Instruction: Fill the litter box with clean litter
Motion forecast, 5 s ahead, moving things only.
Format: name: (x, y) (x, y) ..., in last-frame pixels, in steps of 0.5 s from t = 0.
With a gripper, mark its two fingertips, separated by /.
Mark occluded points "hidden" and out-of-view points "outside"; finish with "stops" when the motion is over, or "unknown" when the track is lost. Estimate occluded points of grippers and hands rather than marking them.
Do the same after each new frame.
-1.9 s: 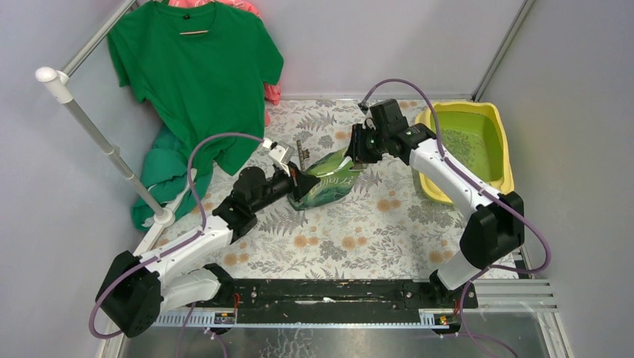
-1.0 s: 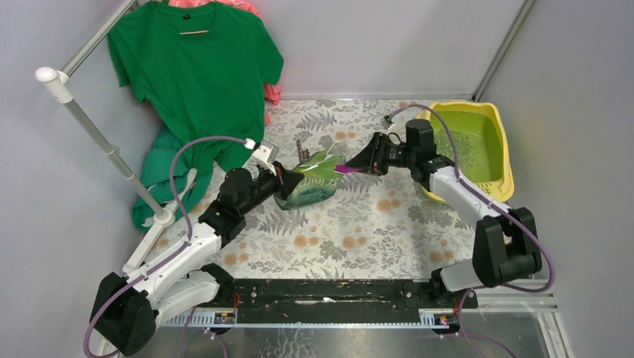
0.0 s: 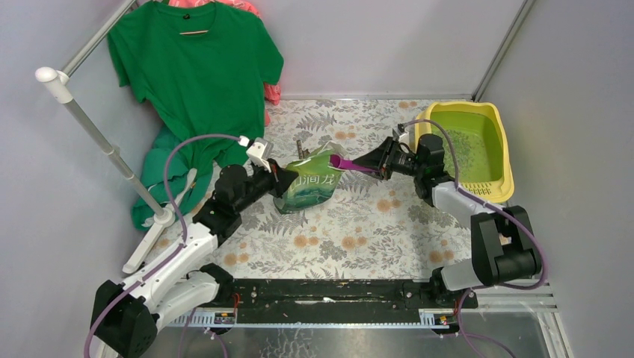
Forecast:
magenta scoop: (348, 165) (349, 161) (353, 158) (355, 155) (364, 151) (388, 141) (411, 130) (445, 128) (473, 133) (470, 134) (460, 134)
robot's left gripper: (299, 172)/(299, 172) (292, 166)/(292, 166) (290, 166)/(290, 166) (288, 164)/(288, 164) (288, 164)/(288, 164) (287, 164)/(287, 164) (287, 164)/(287, 164) (290, 160)/(290, 160) stops
robot's right gripper: (353, 162)/(354, 166) (353, 157)/(354, 161) (356, 153)/(357, 157) (368, 147)/(369, 151) (372, 155)/(371, 159) (384, 146)/(383, 151) (425, 135)/(423, 140) (464, 134)/(461, 139) (483, 135)/(483, 141) (482, 141)/(486, 148) (484, 147)/(491, 153)

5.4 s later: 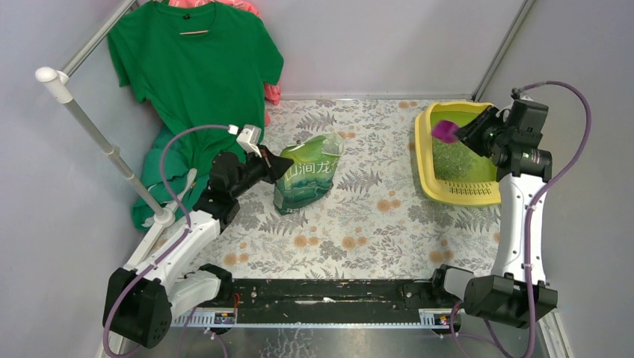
green litter bag: (306, 174) (311, 177) (312, 177) (312, 179) (310, 181) (306, 181) (302, 187) stops
magenta scoop: (452, 133) (375, 136) (353, 146) (341, 152) (335, 163) (331, 165) (331, 170) (338, 171) (342, 169) stops
robot's left gripper: (293, 158)/(293, 158) (301, 163)/(301, 163) (304, 165)/(304, 165) (305, 165)/(305, 165) (304, 166)/(304, 166) (299, 165)/(299, 165) (294, 168)/(294, 168) (285, 170)/(285, 170) stops
robot's right gripper: (456, 133)/(462, 138) (385, 132)/(389, 134) (367, 143)/(372, 144) (341, 150)/(347, 149) (334, 164)/(341, 163) (325, 169)/(330, 169) (325, 170)/(328, 173) (341, 171)/(342, 174) (349, 168)/(350, 171) (351, 168)/(350, 172) (360, 167)/(360, 170)

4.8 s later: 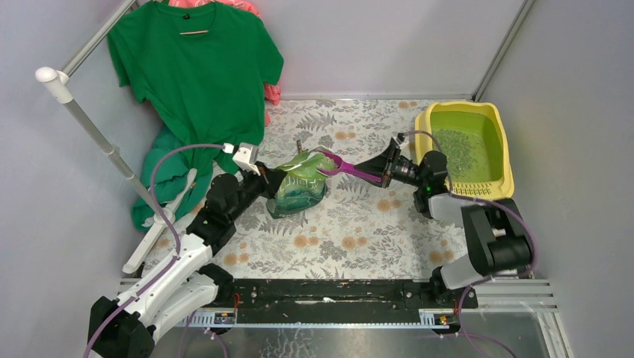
magenta scoop: (343, 166) (348, 165) (354, 165) (366, 161) (408, 145) (450, 131) (476, 146) (489, 149) (490, 149) (456, 154) (412, 162)
robot's left gripper: (286, 170)/(286, 170) (286, 169)/(286, 169) (286, 169)/(286, 169) (286, 169)/(286, 169) (287, 167)/(287, 167) (291, 164)/(291, 164) (295, 163)/(295, 163) (296, 163)/(296, 163) (296, 163)/(296, 163) (303, 172)/(303, 172) (307, 181)/(307, 181)
robot's right gripper: (355, 167)/(354, 171) (361, 171)/(361, 175) (369, 169)/(369, 173) (381, 164)/(381, 169) (423, 150)/(421, 155) (466, 139)/(463, 144) (491, 144)/(492, 150) (492, 148)/(497, 154) (487, 141)/(495, 146) (430, 132)/(437, 135) (373, 163)/(379, 163)

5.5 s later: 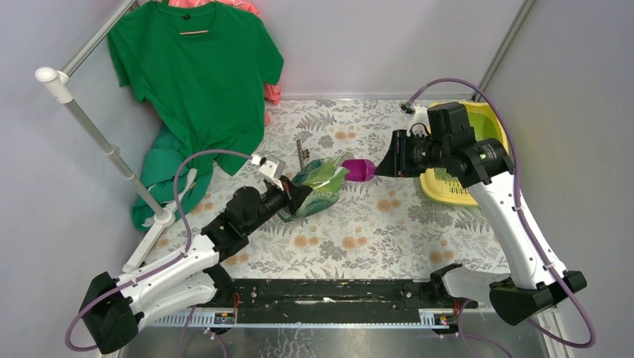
green litter bag: (314, 189) (313, 190) (312, 190) (308, 191) (305, 191) (304, 190) (300, 191) (297, 192) stops
magenta scoop: (365, 170) (354, 175) (343, 179) (332, 183) (329, 185) (336, 183) (341, 178) (341, 176) (342, 174) (357, 163) (400, 142)
robot's left gripper: (313, 187)/(313, 187) (316, 191)/(316, 191) (315, 191)/(315, 191) (311, 189)/(311, 189) (302, 189)/(302, 189) (299, 188)/(299, 188) (295, 182)/(295, 182) (285, 181)/(285, 181) stops
robot's right gripper: (377, 172)/(383, 171) (362, 173)/(368, 172) (340, 181)/(346, 179) (325, 190)/(331, 189) (328, 188)/(332, 189) (343, 187)/(345, 189) (348, 187)/(350, 188) (352, 189)/(353, 191) (351, 187)/(350, 190) (363, 176)/(363, 179) (413, 149)/(412, 153)

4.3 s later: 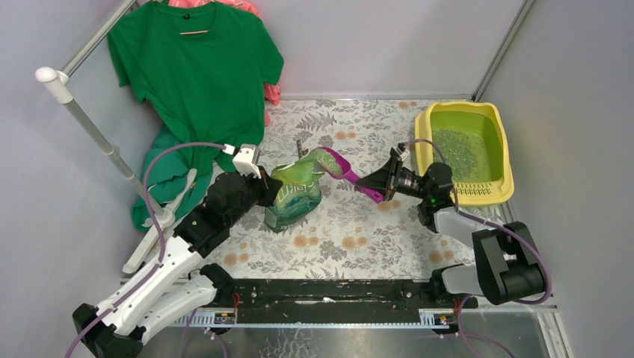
magenta scoop: (345, 171) (379, 147) (438, 132) (449, 140) (460, 148) (470, 156) (463, 149) (456, 141) (445, 145) (399, 151) (356, 171)
robot's left gripper: (281, 181)/(281, 181) (281, 181)/(281, 181) (283, 181)/(283, 181) (290, 178)/(290, 178) (292, 178)/(292, 178) (295, 178)/(295, 178) (295, 178)/(295, 178) (294, 178)/(294, 178) (294, 179)/(294, 179) (296, 184)/(296, 184) (296, 187)/(296, 187)
robot's right gripper: (356, 182)/(355, 186) (387, 161)/(386, 165) (441, 145)/(439, 149) (473, 149)/(474, 155) (465, 166)/(470, 172) (467, 159)/(474, 163) (461, 156)/(469, 160) (446, 149)/(453, 152) (450, 156)/(458, 159) (393, 164)/(400, 164) (363, 188)/(368, 187)

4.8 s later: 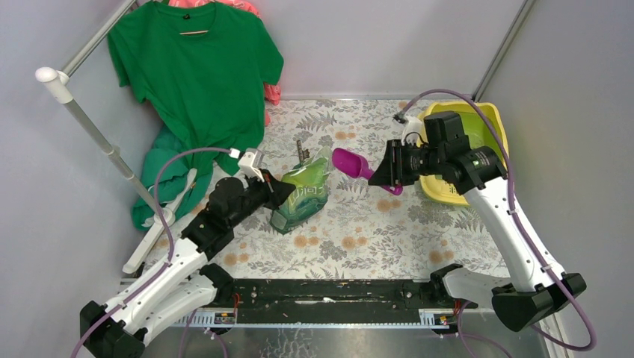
green litter bag: (301, 193) (303, 197) (309, 198) (316, 203) (320, 209) (319, 211) stops
magenta scoop: (361, 168) (351, 177) (358, 189) (360, 205) (362, 219) (359, 221) (353, 218) stops
robot's left gripper: (296, 186)/(296, 186) (300, 194)/(300, 194) (307, 203)/(307, 203) (310, 216)/(310, 216) (308, 229)/(308, 229) (312, 236)/(312, 236) stops
robot's right gripper: (370, 182)/(376, 181) (357, 188)/(363, 187) (364, 202)/(370, 200) (366, 232)/(372, 229) (368, 244)/(375, 242) (363, 246)/(369, 244) (358, 233)/(364, 231) (353, 216)/(363, 213) (358, 209)/(375, 204) (372, 229)/(393, 228) (363, 225)/(377, 228)

